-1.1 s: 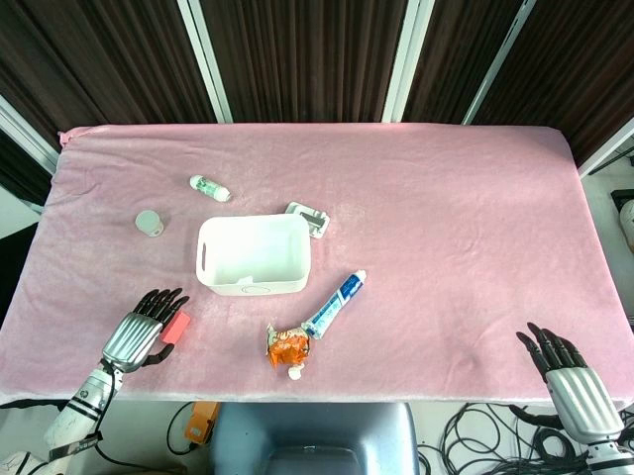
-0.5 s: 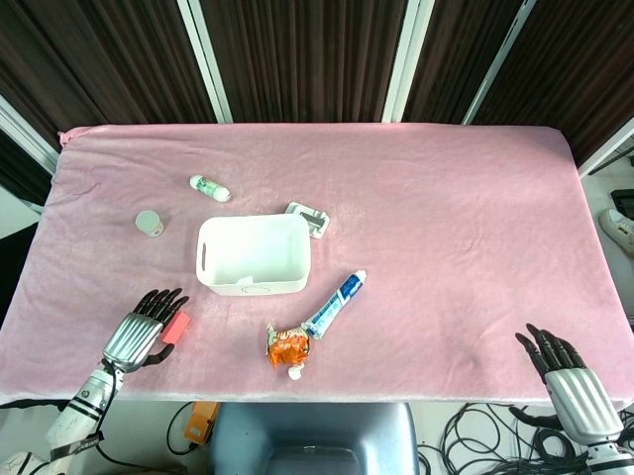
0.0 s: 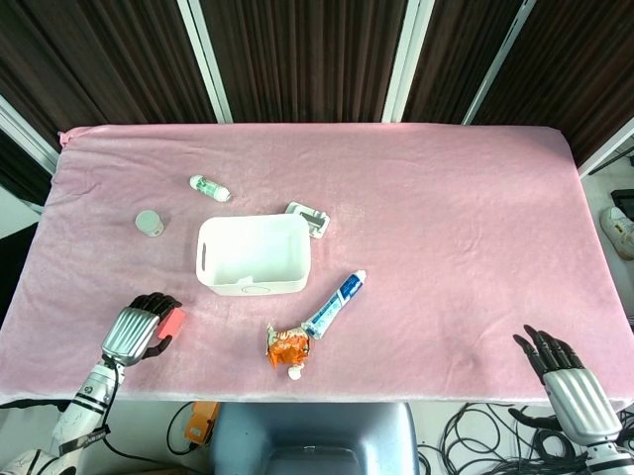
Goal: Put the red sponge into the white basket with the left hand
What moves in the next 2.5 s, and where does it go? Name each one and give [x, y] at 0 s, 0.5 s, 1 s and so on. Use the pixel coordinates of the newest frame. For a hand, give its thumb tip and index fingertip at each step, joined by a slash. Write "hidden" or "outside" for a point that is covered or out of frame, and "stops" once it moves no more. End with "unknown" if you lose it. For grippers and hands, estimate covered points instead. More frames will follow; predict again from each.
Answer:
red sponge: [164, 321] [148, 297] [208, 269] [240, 256] [237, 261] [234, 266]
left robot hand: [170, 336]/[182, 304] [157, 313]/[167, 278] [216, 284]/[230, 250] [247, 271]/[263, 224] [242, 278]/[257, 226] [182, 309]/[190, 256]

